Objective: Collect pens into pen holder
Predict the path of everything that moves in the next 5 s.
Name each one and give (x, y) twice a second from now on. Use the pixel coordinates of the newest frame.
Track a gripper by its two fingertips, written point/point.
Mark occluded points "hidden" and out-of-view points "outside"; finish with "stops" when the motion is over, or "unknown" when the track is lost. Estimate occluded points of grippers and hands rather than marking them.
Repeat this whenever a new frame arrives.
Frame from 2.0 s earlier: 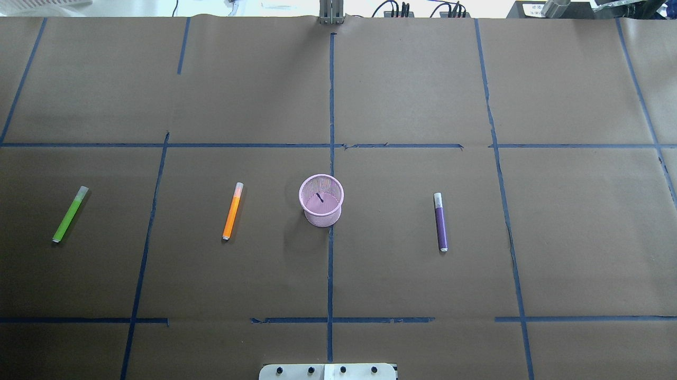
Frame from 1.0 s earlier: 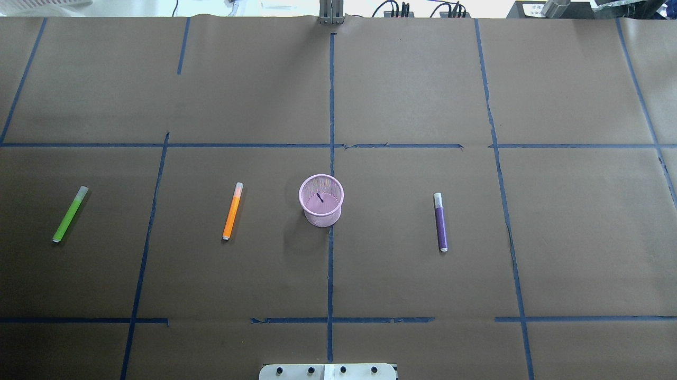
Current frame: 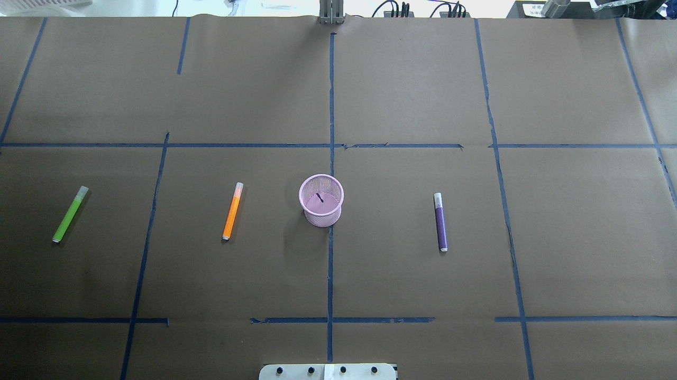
robot's left gripper: outside outside/(38, 163) (15, 162)/(54, 172) (20, 164)/(59, 174) (26, 167)/(64, 178) (31, 170)/(67, 181) (37, 176)/(71, 188) (50, 184)/(83, 198) (55, 185)/(86, 198) (57, 185)/(88, 198) (67, 190)/(85, 198)

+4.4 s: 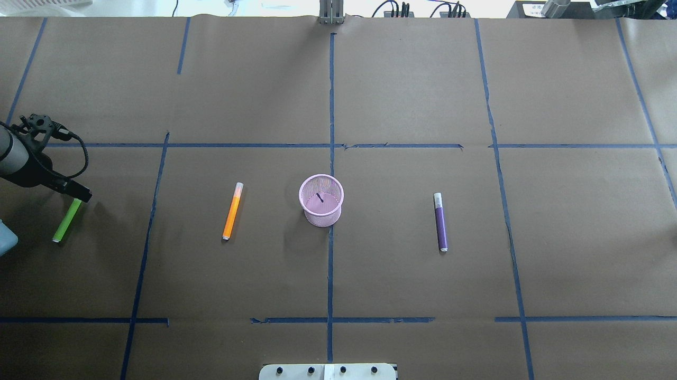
green pen: (70, 214) (69, 212) (67, 210) (67, 206) (64, 194) (134, 186) (211, 179) (266, 169) (302, 159) (326, 156) (330, 164)
robot's left gripper: (57, 185)/(88, 198) (66, 189)/(86, 198) (74, 193)/(81, 196) (80, 186)/(86, 188) (88, 160)/(94, 163) (157, 138)/(164, 142) (225, 152)/(233, 155) (284, 147)/(291, 150) (322, 129)/(329, 132) (337, 133)/(343, 135) (334, 142)/(340, 145)

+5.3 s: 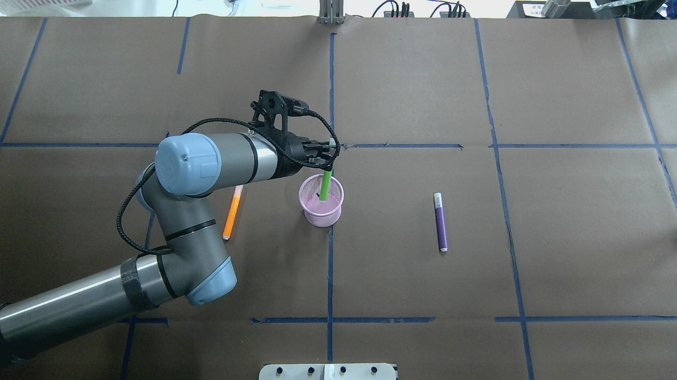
green pen: (328, 170) (328, 179) (328, 187) (328, 196) stops
yellow pen: hidden hidden hidden hidden hidden hidden hidden hidden hidden (672, 81) (564, 73)
robot's left gripper: (332, 147)/(339, 150) (331, 149)/(340, 152) (319, 145)/(351, 155) (296, 128)/(333, 137) (255, 110)/(293, 115) (222, 107)/(261, 106) (218, 110)/(257, 109) (210, 133)/(249, 135) (205, 157)/(244, 166) (196, 162)/(233, 176) (205, 180)/(241, 195)
robot's right gripper: outside outside outside outside outside outside outside outside outside (649, 72)/(656, 70) (541, 69)/(548, 67)

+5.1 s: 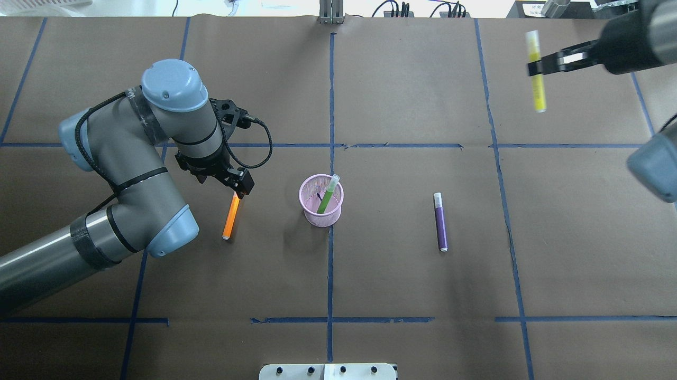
yellow pen: (536, 71) (468, 78) (415, 94) (363, 110) (320, 126) (312, 140) (312, 151) (314, 166) (318, 185) (320, 194) (320, 194)
robot's left gripper: (207, 181)/(242, 196) (210, 183)/(244, 196) (213, 191)/(247, 203) stops
robot's right gripper: (517, 71)/(524, 69) (433, 83)/(440, 80) (379, 100)/(387, 98) (337, 111)/(345, 108) (311, 128)/(320, 126) (305, 137)/(313, 135) (307, 151)/(314, 149) (311, 161)/(318, 159) (303, 160)/(326, 153) (292, 157)/(335, 145) (335, 133)/(380, 123)

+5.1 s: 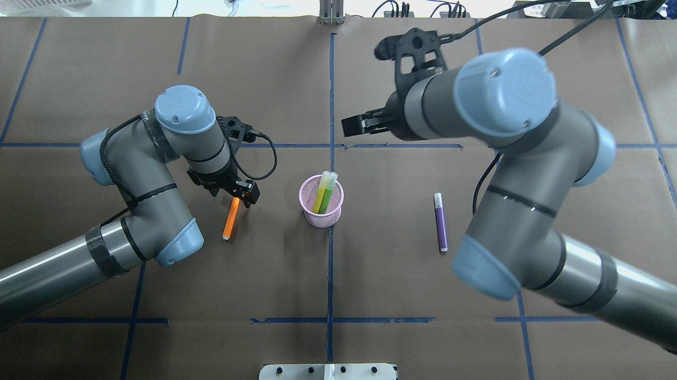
orange pen: (233, 211) (230, 211) (228, 206) (227, 187) (229, 152) (238, 123) (250, 108) (284, 105) (307, 115) (316, 134) (317, 151)
robot's left gripper: (217, 193)/(249, 204) (224, 197)/(244, 204) (231, 199)/(238, 202) (228, 178)/(234, 180) (230, 141)/(237, 143) (240, 108)/(247, 110) (249, 85)/(256, 87) (278, 81)/(286, 82) (305, 103)/(312, 105) (317, 126)/(324, 128) (313, 140)/(320, 141)
robot's right gripper: (349, 128)/(394, 118) (410, 113)/(454, 108) (456, 124)/(498, 117) (451, 148)/(493, 143) (434, 175)/(475, 172) (429, 197)/(469, 196) (422, 203)/(460, 202) stops

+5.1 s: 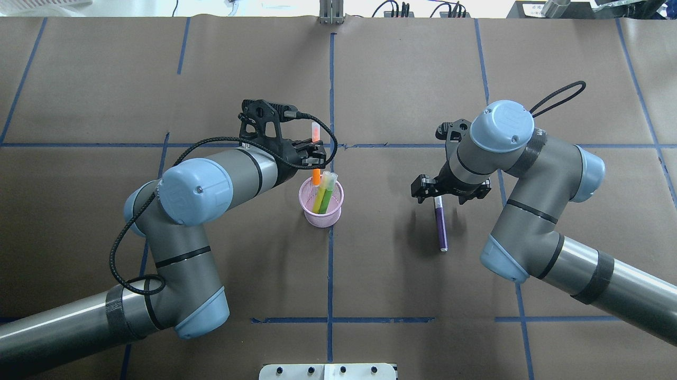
orange pen: (316, 154) (319, 167) (320, 171) (318, 189) stops
purple pen: (441, 222) (441, 222) (441, 222) (441, 222) (441, 222) (441, 222) (441, 222) (441, 222) (439, 219) (443, 204) (444, 196)
robot's left gripper: (314, 143)/(320, 144) (319, 159)/(325, 160) (317, 161)/(326, 163) (304, 159)/(338, 166) (300, 157)/(339, 165) (287, 143)/(326, 148) (246, 117)/(286, 116) (190, 83)/(230, 74) (136, 52)/(174, 41) (29, 6)/outside outside
robot's right gripper: (421, 200)/(458, 201) (421, 200)/(458, 201) (420, 200)/(458, 201) (419, 200)/(457, 201) (419, 201)/(456, 203) (422, 204)/(455, 205) (430, 206)/(444, 206) (433, 207)/(443, 207) (435, 207)/(442, 208) (438, 198)/(444, 199) (441, 170)/(448, 170)

